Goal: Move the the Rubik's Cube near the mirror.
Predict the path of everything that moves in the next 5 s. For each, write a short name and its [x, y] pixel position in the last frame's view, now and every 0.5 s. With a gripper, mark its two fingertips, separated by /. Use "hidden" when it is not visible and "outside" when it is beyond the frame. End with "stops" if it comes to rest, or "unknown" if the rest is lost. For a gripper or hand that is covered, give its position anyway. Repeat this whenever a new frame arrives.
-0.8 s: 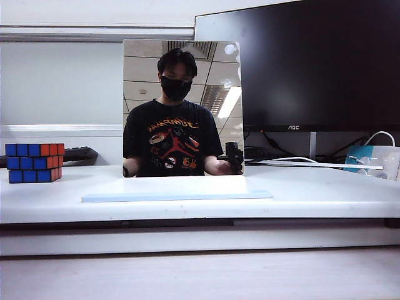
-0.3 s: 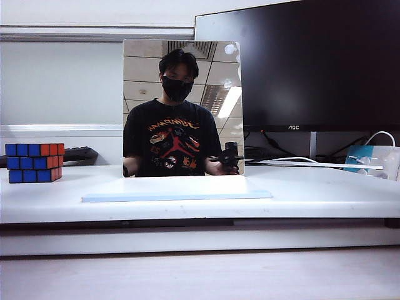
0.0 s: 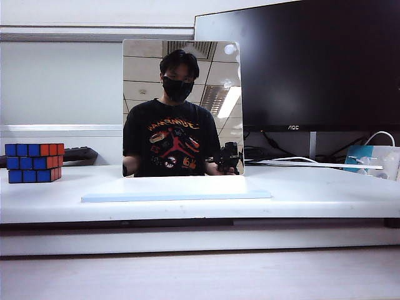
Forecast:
Rubik's Cube: [34, 163] [34, 163] [35, 163] [37, 163] [56, 155] [113, 141] [179, 138] [177, 158] [176, 163] stops
robot's left gripper: outside outside [3, 105]/[50, 94] [16, 173]/[64, 162] [48, 155]/[75, 146] [97, 124]/[129, 108] [177, 124]/[211, 106] [165, 152]/[202, 141] [165, 137]/[216, 123] outside outside

